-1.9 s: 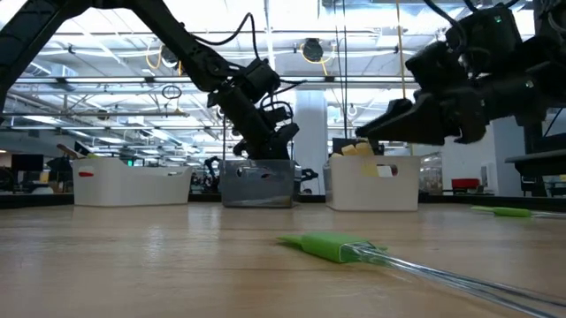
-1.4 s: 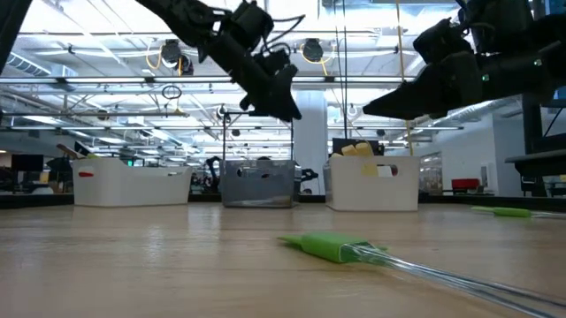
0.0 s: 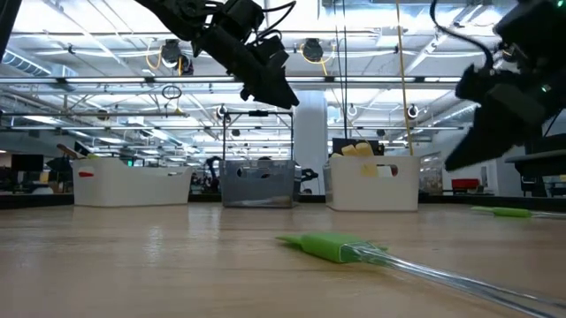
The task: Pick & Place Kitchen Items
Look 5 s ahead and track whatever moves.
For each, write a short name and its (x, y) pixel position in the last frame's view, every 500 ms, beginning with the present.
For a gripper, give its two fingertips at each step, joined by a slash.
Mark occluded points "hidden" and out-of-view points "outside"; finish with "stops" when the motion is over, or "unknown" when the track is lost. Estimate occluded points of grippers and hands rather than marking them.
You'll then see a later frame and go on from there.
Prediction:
robot's right gripper: (450, 149)/(450, 155) (487, 183)/(490, 185) (499, 210)/(498, 208) (500, 213)/(501, 212) (490, 205)/(490, 205) (488, 190)/(490, 193) (503, 207)/(506, 209) (525, 227)/(525, 227) (493, 197)/(493, 197) (516, 180)/(516, 185) (511, 181)/(531, 192)

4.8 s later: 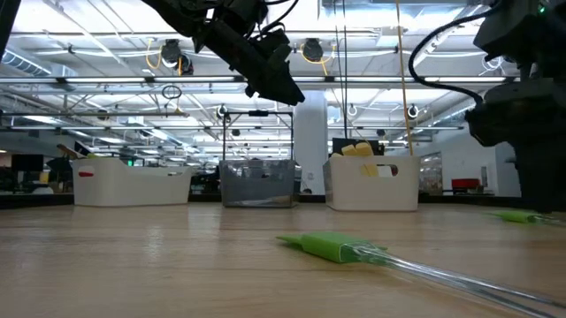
green spatula with clear handle: (535, 219) (535, 219) (534, 216) (524, 206) (504, 193) (459, 160) (407, 122) (370, 94) (352, 80) (334, 66) (323, 61)
robot's left gripper: (298, 104)/(304, 100) (301, 101)/(307, 98) (302, 101)/(307, 98) (302, 101)/(307, 98) (301, 102)/(307, 99) (305, 99)/(311, 95) (316, 96)/(321, 91) (323, 92)/(328, 85) (325, 88)/(330, 80) (325, 86)/(331, 78) (323, 89)/(328, 84)
robot's right gripper: (536, 182)/(550, 193) (512, 195)/(531, 205) (511, 207)/(522, 212) (503, 214)/(503, 214) (463, 175)/(463, 175) (403, 108)/(403, 108) (379, 67)/(379, 67) (360, 43)/(360, 43) (345, 37)/(345, 37) (334, 13)/(334, 13) (333, 20)/(333, 20)

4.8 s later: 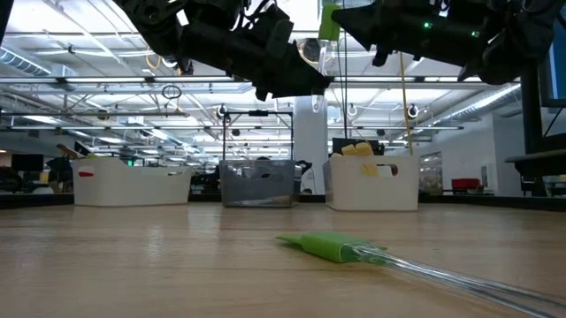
green spatula with clear handle: (324, 58) (323, 66) (316, 80) (290, 122) (257, 153) (253, 165) (258, 171) (258, 181) (252, 193) stops
robot's left gripper: (323, 89)/(329, 82) (324, 90)/(324, 90) (316, 106)/(316, 105) (292, 133)/(292, 133) (251, 171)/(252, 171) (247, 179)/(247, 179) (248, 191)/(248, 190) (250, 189)/(252, 187) (247, 191)/(252, 188) (251, 164)/(256, 160) (264, 141)/(268, 137)
robot's right gripper: (333, 18)/(333, 18) (331, 27)/(331, 27) (325, 59)/(327, 67) (327, 90)/(330, 97) (327, 90)/(330, 97) (325, 78)/(328, 86) (325, 73)/(328, 81) (325, 73)/(328, 81) (325, 73)/(328, 81) (327, 89)/(330, 96) (351, 86)/(349, 96)

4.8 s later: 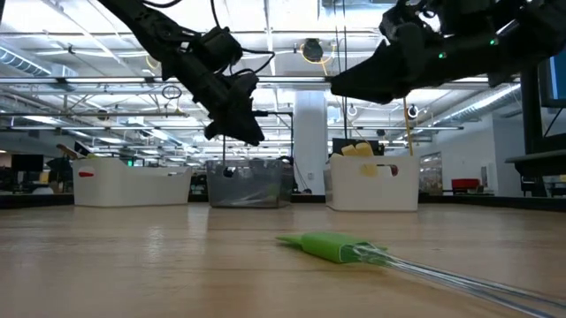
orange spatula with clear handle: hidden hidden hidden hidden hidden hidden hidden (562, 194) (529, 177) (432, 137) (357, 96)
robot's left gripper: (259, 145)/(263, 140) (277, 128)/(281, 123) (286, 113)/(290, 109) (287, 112)/(291, 107) (288, 110)/(291, 106) (288, 110)/(291, 106) (288, 110)/(291, 106) (288, 110)/(292, 105) (290, 109)/(293, 104) (303, 97)/(305, 91) (310, 87)/(311, 80)
robot's right gripper: (334, 83)/(335, 90) (381, 99)/(377, 109) (530, 112)/(526, 138) outside outside outside outside outside (523, 160)/(523, 161) (409, 105)/(409, 106) (357, 49)/(358, 50)

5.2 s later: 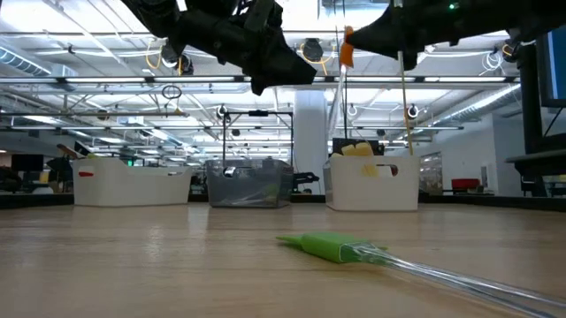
orange spatula with clear handle: (341, 81) (324, 54) (316, 55) (305, 67) (290, 97) (276, 132) (262, 167) (256, 184) (255, 189) stops
robot's left gripper: (312, 81)/(314, 75) (319, 67)/(322, 62) (316, 70)/(319, 67) (313, 78)/(314, 78) (284, 121)/(285, 121) (250, 161)/(251, 161) (247, 191)/(247, 191) (248, 191)/(252, 191) (254, 181)/(259, 180) (273, 146)/(275, 144) (289, 122)/(287, 120)
robot's right gripper: (350, 42)/(350, 42) (341, 21)/(342, 21) (334, 18)/(334, 19) (331, 27)/(333, 33) (330, 61)/(334, 69) stops

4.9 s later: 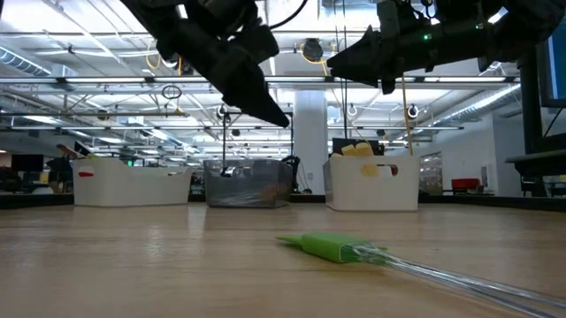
green spatula with clear handle: (407, 267) (407, 267) (407, 267) (407, 267) (419, 256) (439, 237) (401, 197) (324, 142) (267, 119) (252, 154) (254, 182)
robot's left gripper: (287, 126)/(286, 124) (285, 94)/(276, 90) (302, 77)/(262, 63) (336, 187)/(278, 179) (339, 285)/(278, 299) (325, 288)/(312, 290) (327, 235)/(325, 235) (274, 153)/(272, 153) (231, 99)/(231, 100) (226, 145)/(226, 146) (236, 179)/(238, 181)

